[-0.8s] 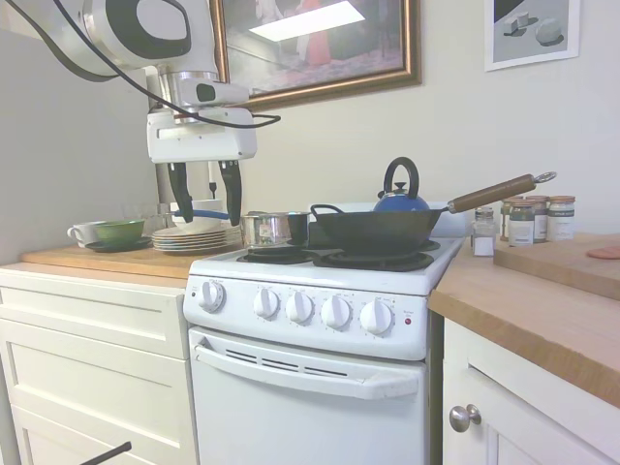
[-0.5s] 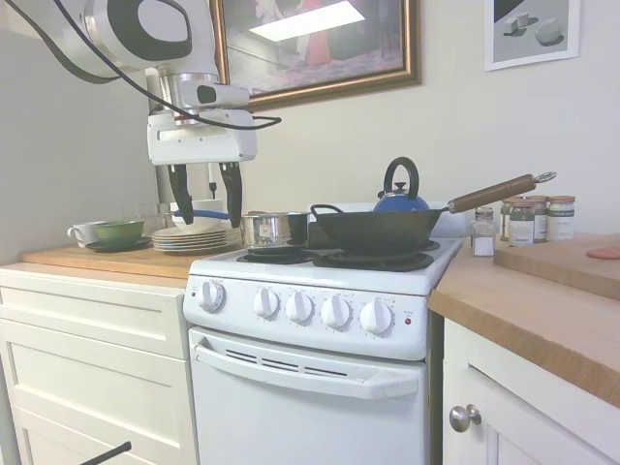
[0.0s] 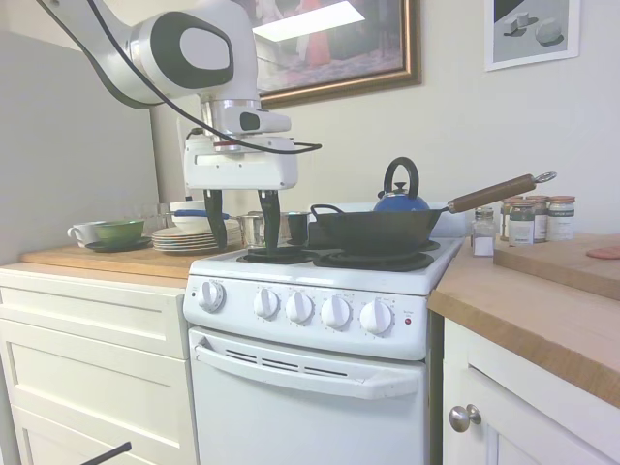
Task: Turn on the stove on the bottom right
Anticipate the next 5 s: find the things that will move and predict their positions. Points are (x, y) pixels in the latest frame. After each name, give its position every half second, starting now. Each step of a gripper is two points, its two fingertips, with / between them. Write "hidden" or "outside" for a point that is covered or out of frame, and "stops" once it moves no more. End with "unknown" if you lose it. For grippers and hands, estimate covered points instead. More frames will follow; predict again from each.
gripper: (266, 247)/(228, 242) (312, 271)/(270, 265) (349, 271)/(308, 269) (348, 267)/(330, 267) (355, 275)/(353, 275) (370, 296)/(370, 296) (366, 303)/(366, 303) (366, 301)/(366, 301) (378, 300)/(378, 300) (377, 304)/(377, 304) (372, 300)/(372, 300)

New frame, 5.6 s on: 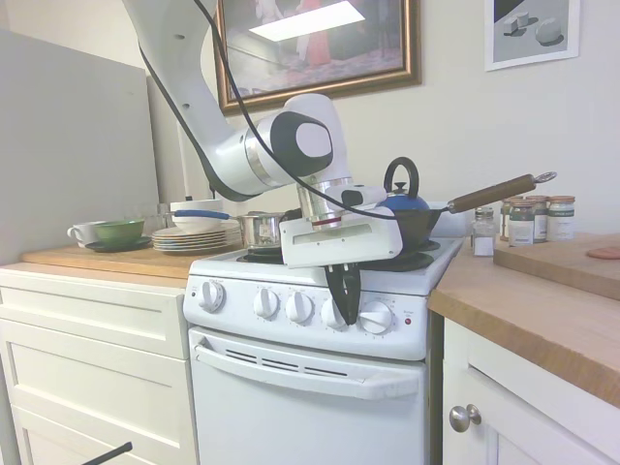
gripper: (351, 315)/(351, 315) (352, 325)/(352, 325) (362, 337)/(362, 337) (359, 299)/(359, 299) (356, 302)/(356, 302) (357, 303)/(357, 303) (356, 316)/(356, 316) (362, 326)/(362, 326) (357, 310)/(357, 310) (329, 274)/(329, 274) (317, 270)/(317, 270)

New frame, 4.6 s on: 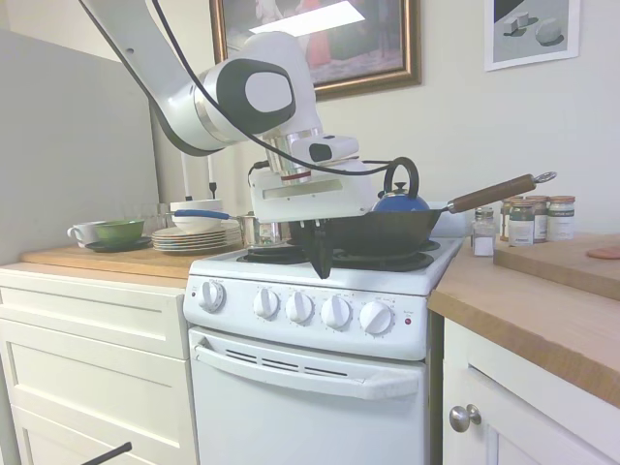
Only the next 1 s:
gripper: (325, 270)/(325, 270) (315, 268)/(315, 268) (317, 267)/(304, 265)

